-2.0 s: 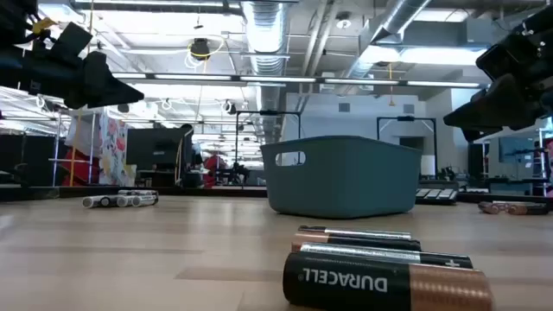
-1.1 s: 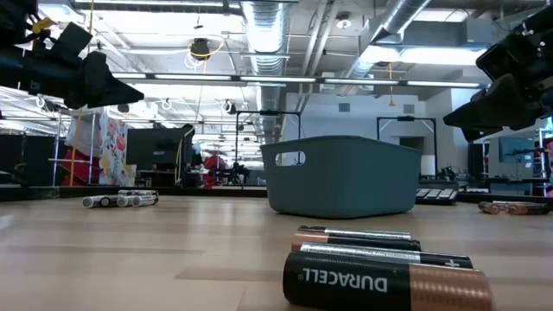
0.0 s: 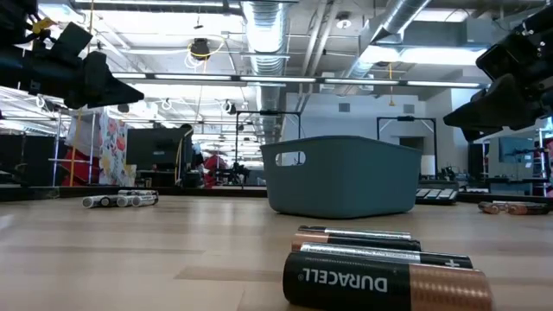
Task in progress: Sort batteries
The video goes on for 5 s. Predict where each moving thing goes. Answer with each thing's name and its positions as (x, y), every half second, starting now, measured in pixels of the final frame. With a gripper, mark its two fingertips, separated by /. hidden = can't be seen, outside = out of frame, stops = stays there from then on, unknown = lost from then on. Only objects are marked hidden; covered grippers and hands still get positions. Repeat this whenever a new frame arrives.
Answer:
blue-gray plastic basket: (341, 177) (341, 177) (341, 177) (341, 177) (341, 177) (341, 177) (341, 177) (341, 177) (341, 177) (341, 177) (361, 178)
robot's right gripper: (448, 125)/(446, 126) (448, 124)/(446, 126) (448, 124)/(446, 126) (448, 124)/(445, 125) (441, 89)/(440, 90) (420, 41)/(420, 41) (401, 74)/(401, 74) (429, 99)/(429, 99) (398, 119)/(414, 120) (387, 147)/(417, 147) (384, 176)/(399, 177)

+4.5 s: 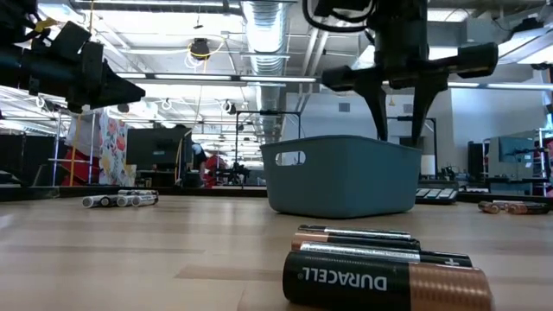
blue-gray plastic basket: (341, 177) (361, 178) (380, 178) (392, 179) stops
robot's right gripper: (387, 147)/(417, 147) (384, 176)/(399, 177) (424, 161)/(425, 161) (424, 180)/(424, 180) (422, 175)/(423, 175) (425, 174)/(426, 174) (425, 174)/(427, 174) (424, 173)/(433, 174) (422, 167)/(436, 168) (422, 139)/(436, 142) (434, 101)/(447, 107)

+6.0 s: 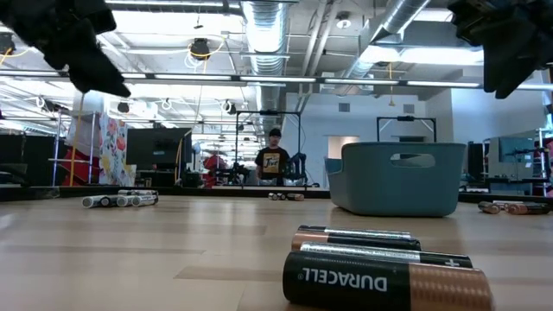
green plastic basket: hidden hidden hidden hidden hidden hidden hidden hidden (116, 76) (168, 123) (220, 170)
robot's left gripper: (128, 97)/(121, 85) (94, 76)/(91, 59) outside/(1, 47) outside outside outside outside outside (120, 81)/(120, 81) (217, 118)/(217, 118) (258, 146)/(258, 146)
robot's right gripper: (487, 95)/(499, 100) (492, 96)/(504, 101) (507, 96)/(513, 100) (504, 95)/(509, 99) (498, 92)/(503, 97) (497, 91)/(501, 96) (495, 90)/(499, 95) (484, 90)/(489, 96) (466, 90)/(474, 96) (452, 108)/(461, 113) (445, 107)/(456, 112)

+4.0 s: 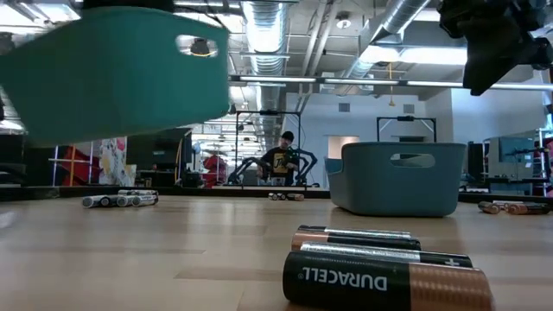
green plastic basket: (116, 76) (168, 123) (220, 170) (230, 170) (236, 169) (240, 170) (247, 176) stops
robot's left gripper: (120, 81)/(120, 81) (217, 118)/(217, 118) (258, 146)/(258, 146) (275, 153)/(273, 153) (284, 153)/(282, 153) (284, 153)/(282, 153) (284, 153)/(278, 153) (284, 106)/(282, 106) (288, 16)/(289, 6) (283, 2)/outside (217, 29)/(216, 16)
robot's right gripper: (466, 90)/(474, 96) (452, 108)/(461, 113) (445, 107)/(456, 112) (446, 107)/(456, 112) (447, 107)/(456, 113) (446, 107)/(456, 113) (446, 107)/(455, 112) (447, 94)/(456, 101) (445, 83)/(455, 90) (446, 83)/(454, 90) (453, 79)/(459, 87)

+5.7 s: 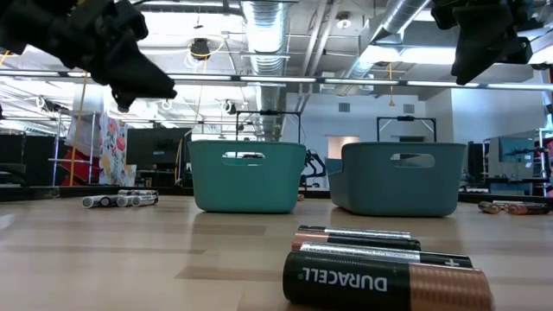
robot's left gripper: (175, 96)/(174, 88) (153, 129)/(150, 125) (144, 139)/(141, 136) (166, 114)/(166, 107) (189, 71)/(188, 62) (200, 54)/(203, 45) (199, 56)/(203, 48) (198, 59)/(201, 52) (197, 62)/(200, 57) (194, 67)/(197, 63) (193, 70)/(196, 66)
robot's right gripper: (454, 77)/(459, 85) (454, 79)/(459, 87) (453, 79)/(458, 88) (454, 81)/(461, 89) (430, 87)/(437, 93) (406, 93)/(408, 99) (403, 89)/(404, 96) (398, 107)/(402, 114) (446, 129)/(450, 131) (479, 155)/(487, 158) (490, 169)/(501, 171)

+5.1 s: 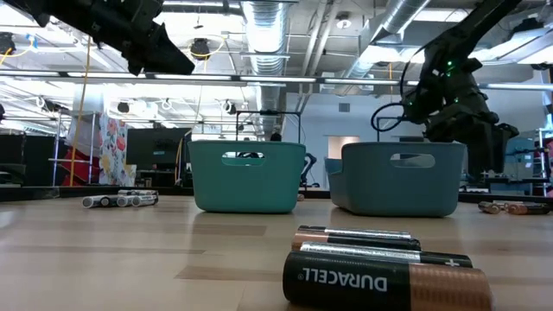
small cylindrical battery: (508, 206) (508, 206) (508, 206) (508, 206) (509, 206) (509, 205) (502, 195) (495, 185) (475, 167) (435, 136) (395, 104)
robot's right gripper: (492, 169)/(503, 171) (506, 180)/(516, 181) (510, 187)/(518, 189) (509, 202)/(517, 203) (511, 203)/(519, 202) (528, 210)/(537, 209) (507, 213)/(516, 212) (514, 209)/(516, 209) (488, 157)/(490, 157) (436, 96)/(438, 97) (378, 65)/(379, 66)

